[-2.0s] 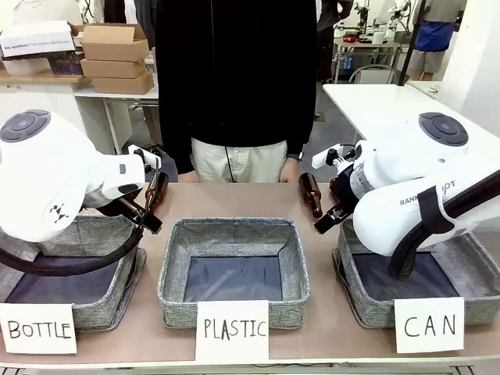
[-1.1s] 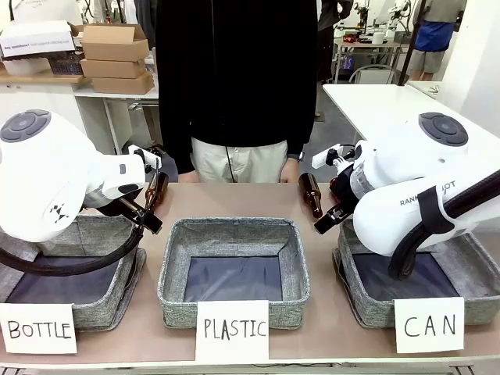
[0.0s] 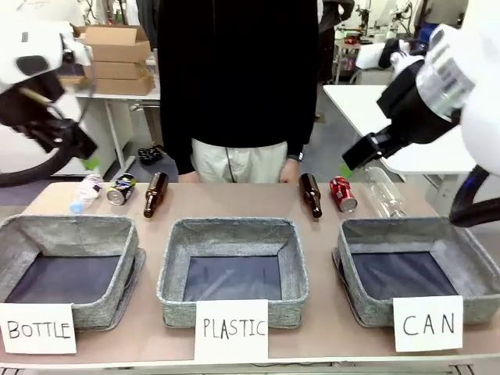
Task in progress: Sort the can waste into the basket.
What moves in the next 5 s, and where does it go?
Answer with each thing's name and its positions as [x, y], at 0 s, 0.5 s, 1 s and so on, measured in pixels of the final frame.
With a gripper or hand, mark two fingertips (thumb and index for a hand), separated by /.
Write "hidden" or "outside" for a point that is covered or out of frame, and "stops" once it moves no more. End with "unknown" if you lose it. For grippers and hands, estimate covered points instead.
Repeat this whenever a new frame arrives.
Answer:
brown glass bottle: [310, 193] [310, 193] [310, 193] [311, 194] [282, 130] [236, 26] [230, 17] [172, 85] [89, 199] [80, 237] [72, 275]
hand on the left: [198, 190]/[190, 200] [198, 190]/[190, 200] [198, 190]/[190, 200] [196, 190]/[188, 200] [195, 189]/[187, 199] [200, 140]/[200, 152] [212, 47]/[223, 62] [178, 78]/[170, 90] [130, 172]/[98, 175] [162, 170]/[145, 175] [195, 168]/[192, 176]
hand on the right: [281, 184]/[287, 193] [279, 183]/[286, 191] [274, 179]/[280, 185] [291, 168]/[303, 176] [279, 124]/[287, 134] [247, 14]/[235, 35] [242, 4]/[231, 25] [252, 74]/[250, 90] [273, 176]/[278, 183] [273, 179]/[278, 187] [273, 182]/[278, 190]
robot's left gripper: [95, 166]/[57, 150] [116, 176]/[84, 170] [84, 123]/[81, 159] [88, 89]/[98, 140] [76, 82]/[89, 135] [78, 84]/[90, 136] [86, 89]/[95, 140] [87, 90]/[96, 140] [85, 88]/[95, 139] [86, 89]/[95, 139] [90, 97]/[95, 144]
robot's right gripper: [382, 157]/[344, 171] [353, 179]/[321, 178] [340, 163]/[334, 117] [336, 159]/[340, 102] stops

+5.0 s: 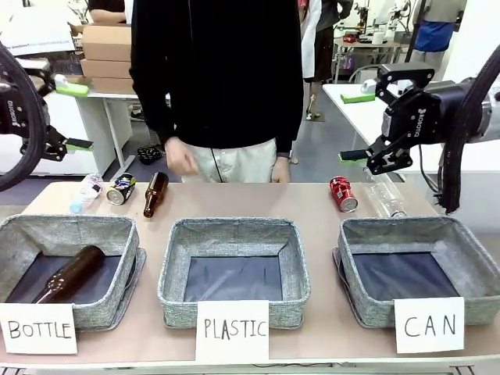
black Pepsi can: [121, 189] [121, 189] [121, 189] [121, 189] [121, 189] [121, 189] [121, 189] [120, 189] [109, 157] [70, 128] [12, 135]
large clear plastic bottle: [384, 194] [384, 194] [384, 194] [384, 194] [384, 194] [384, 194] [384, 194] [381, 147] [266, 58] [242, 41] [242, 59]
hand on the left: [195, 168]/[192, 176] [183, 188]/[177, 198] [178, 191]/[171, 200] [188, 190]/[180, 199] [194, 190]/[187, 200] stops
hand on the right: [273, 182]/[278, 190] [272, 180]/[279, 184] [269, 181]/[275, 187] [269, 181]/[276, 189] [275, 182]/[281, 190] [278, 176]/[284, 183] [370, 185]/[392, 187] [359, 145]/[381, 141] [254, 61]/[265, 77] [232, 45]/[243, 64] [234, 63]/[247, 81]
robot's left gripper: [90, 97]/[95, 144] [114, 159]/[88, 169] [106, 153]/[74, 156] [139, 178]/[113, 179] [134, 187]/[107, 188] [135, 199]/[109, 199] [123, 201]/[122, 201] [126, 199]/[119, 199] [126, 180]/[113, 180] [78, 142]/[65, 143] [3, 166]/outside

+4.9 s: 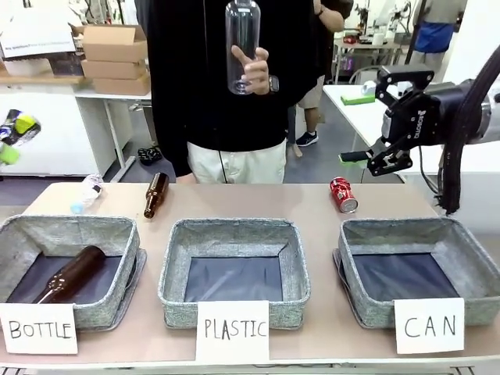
brown glass bottle: [155, 193] [155, 193] [155, 193] [155, 193] hidden hidden hidden hidden hidden [155, 193] [181, 123]
black Pepsi can: [13, 134] [8, 141] [14, 143] [75, 160] [219, 200] [363, 240] [399, 244] [407, 238] [414, 264] [422, 291] [422, 291]
large clear plastic bottle: [243, 44] [237, 119] [235, 214] [234, 271] stops
hand on the left: [195, 191]/[187, 201] [194, 191]/[186, 201] [187, 189]/[180, 199] [183, 188]/[176, 198] outside outside outside [187, 192]/[178, 202] outside outside outside
hand on the right: [234, 48]/[245, 66] [237, 123]/[256, 139] [241, 166]/[258, 181] [243, 191]/[259, 206] outside outside outside outside outside outside outside
robot's left gripper: [11, 162]/outside [7, 169]/outside [30, 173]/[19, 170] [36, 169]/[26, 165] [258, 210]/[251, 199] [399, 299]/[387, 275] [387, 259]/[376, 237] [407, 262]/[403, 244] [407, 270]/[401, 244] [403, 270]/[394, 237] [371, 233]/[356, 205]
robot's right gripper: [339, 159]/[341, 103] [339, 159]/[341, 103] [340, 159]/[341, 103] [356, 164]/[354, 111] outside outside outside stops

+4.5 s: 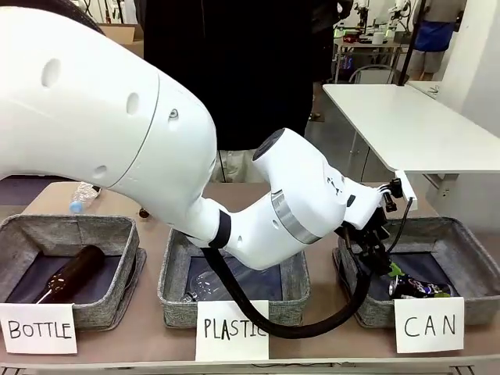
brown glass bottle: [155, 193] [181, 123] [206, 54] [210, 34] [159, 117] [107, 247] [99, 275] stops
hand on the left: outside outside [230, 32]/[217, 26] [225, 38]/[210, 36] [177, 105]/[158, 117] [123, 241]/[87, 255] [137, 180]/[116, 190] [173, 182]/[164, 191] [177, 192]/[169, 201] [182, 190]/[174, 200] [145, 187]/[124, 191]
robot's left gripper: [403, 270]/[394, 237] [371, 233]/[356, 205] [180, 149]/[155, 146] [56, 151]/[29, 171] [74, 144]/[46, 159] stops
robot's right gripper: outside outside outside outside outside outside outside [417, 142]/[377, 132] [415, 150]/[376, 143] [372, 184]/[341, 182] [357, 191]/[327, 188]

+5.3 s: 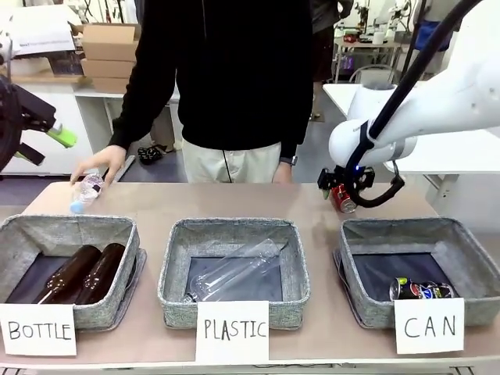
red soda can: [343, 194] [341, 192] [339, 191] [342, 183] [365, 168] [387, 182] [408, 204] [422, 227] [412, 254] [408, 265] [408, 265]
large clear plastic bottle: [234, 271] [234, 271] [234, 271] [234, 271] [245, 269] [248, 269] stops
small water bottle with blue cap: [87, 193] [155, 108] [223, 23] [195, 133] [197, 248] [200, 271] stops
hand on the left: [107, 184]/[72, 183] [172, 107]/[150, 107] [237, 30]/[227, 32] [211, 125]/[182, 141] [213, 231]/[187, 251] [203, 233]/[184, 250] [188, 210]/[175, 223] [177, 191]/[169, 201] [178, 192]/[170, 201] [189, 192]/[182, 202] [196, 192]/[188, 202]
robot's right gripper: [353, 198]/[325, 197] [339, 208]/[334, 208] [341, 206]/[334, 206] [342, 203]/[337, 203] [361, 188]/[355, 187] [417, 241]/[414, 241] [423, 243]/[415, 244] [429, 241]/[415, 242] [432, 239]/[415, 238] [423, 194]/[416, 174] [433, 127]/[457, 83]

